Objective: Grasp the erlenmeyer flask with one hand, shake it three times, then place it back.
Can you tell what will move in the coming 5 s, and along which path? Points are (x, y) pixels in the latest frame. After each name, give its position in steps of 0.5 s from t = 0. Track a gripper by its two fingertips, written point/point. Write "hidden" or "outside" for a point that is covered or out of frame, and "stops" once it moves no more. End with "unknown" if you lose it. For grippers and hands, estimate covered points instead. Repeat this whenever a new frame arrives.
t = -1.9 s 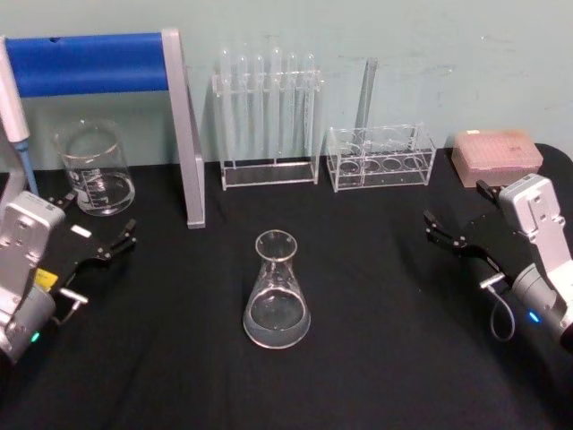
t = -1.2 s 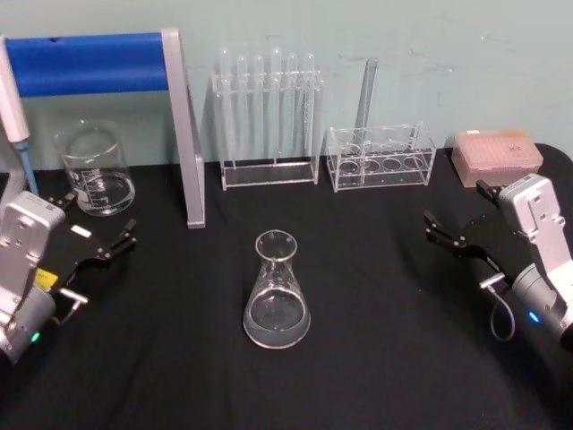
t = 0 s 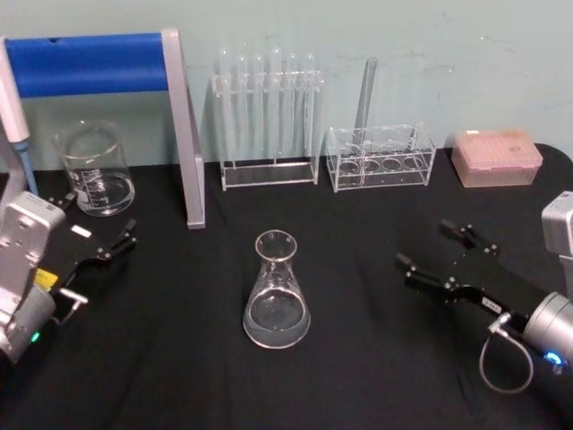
glass erlenmeyer flask: (277, 294) (277, 294) (277, 294) (277, 294) (277, 294) (277, 294) (277, 294) (278, 291) (278, 290) (281, 289) (291, 277)
robot's right gripper: (400, 258)/(442, 226) (347, 288)/(381, 245) (308, 298)/(337, 249) (280, 292)/(308, 245) (258, 280)/(287, 235) (251, 272)/(282, 228) (252, 271)/(282, 228) (256, 262)/(275, 236) (259, 259)/(273, 239) (257, 261)/(270, 241) (278, 236)/(292, 217)

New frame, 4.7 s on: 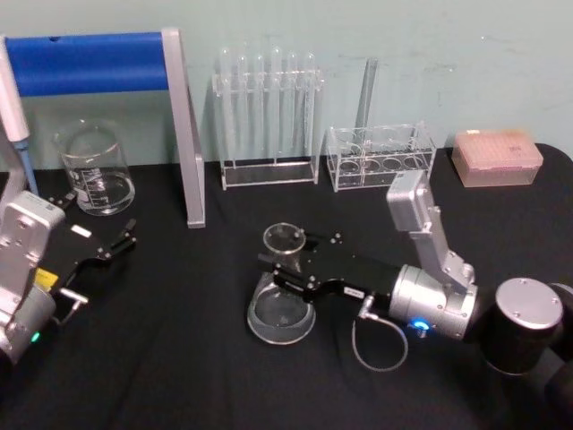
glass erlenmeyer flask: (282, 288) (297, 269) (311, 249) (296, 252) (251, 275) (233, 278) (287, 236) (362, 195) (362, 194) (316, 211) (283, 223)
robot's right gripper: (263, 256)/(277, 236) (284, 225)/(299, 206) (298, 210)/(313, 190) (290, 211)/(305, 192) (226, 239)/(241, 217) (198, 257)/(213, 233) (267, 192)/(286, 175) (358, 149)/(380, 138) (371, 147)/(394, 138) (294, 173)/(316, 160) (256, 187)/(277, 172)

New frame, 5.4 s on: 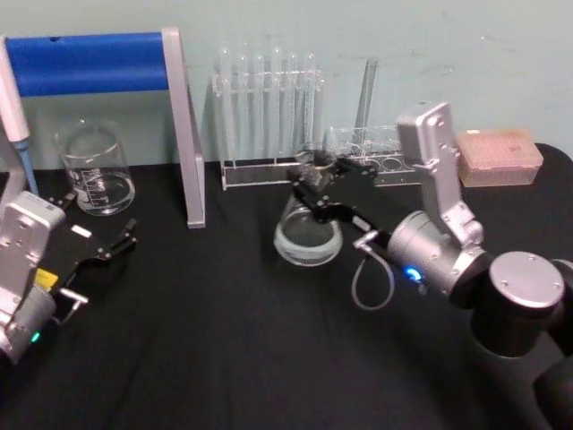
glass erlenmeyer flask: (311, 210) (378, 182) (411, 175) (368, 185) (292, 211) (252, 231) (296, 214) (339, 196) (376, 182) (384, 181) (355, 197)
robot's right gripper: (296, 169)/(317, 156) (367, 140)/(391, 131) (404, 132)/(428, 124) (358, 143)/(381, 133) (275, 171)/(297, 157) (232, 192)/(253, 175) (257, 176)/(279, 161) (325, 149)/(347, 138) (369, 138)/(392, 128) (374, 140)/(397, 130) (344, 157)/(366, 145)

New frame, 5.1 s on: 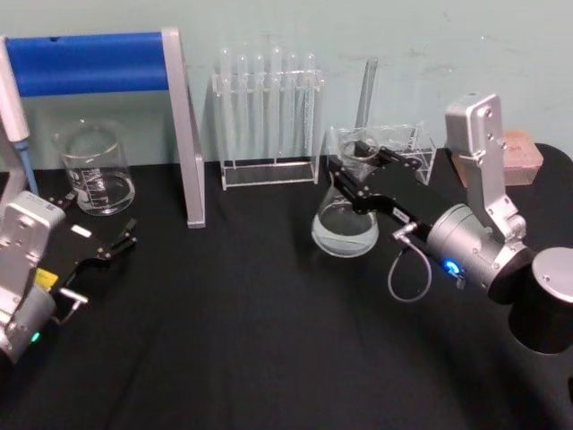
glass erlenmeyer flask: (349, 201) (335, 213) (322, 225) (314, 236) (311, 247) (309, 254) (307, 258) (307, 260) stops
robot's right gripper: (336, 159)/(358, 148) (310, 169)/(331, 156) (305, 183)/(325, 170) (297, 203)/(317, 189) (296, 211)/(315, 197) (294, 218)/(313, 204) (292, 223)/(311, 209) (292, 224)/(311, 210) (291, 228)/(310, 213) (290, 229)/(309, 215) (284, 235)/(315, 211)

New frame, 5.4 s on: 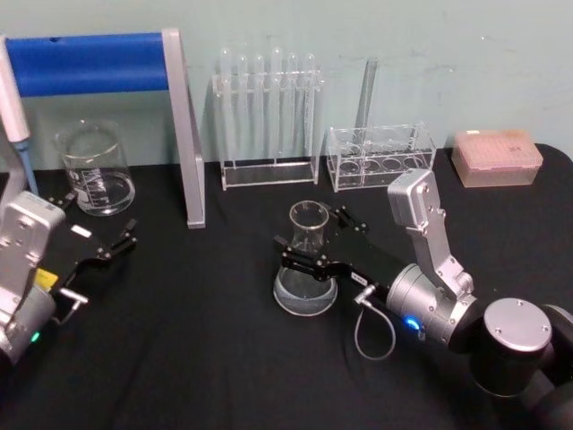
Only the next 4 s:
robot's right gripper: (279, 240)/(321, 207) (286, 251)/(326, 217) (313, 274)/(352, 237) (392, 229)/(439, 201) (401, 192)/(454, 165) (385, 198)/(434, 166) stops

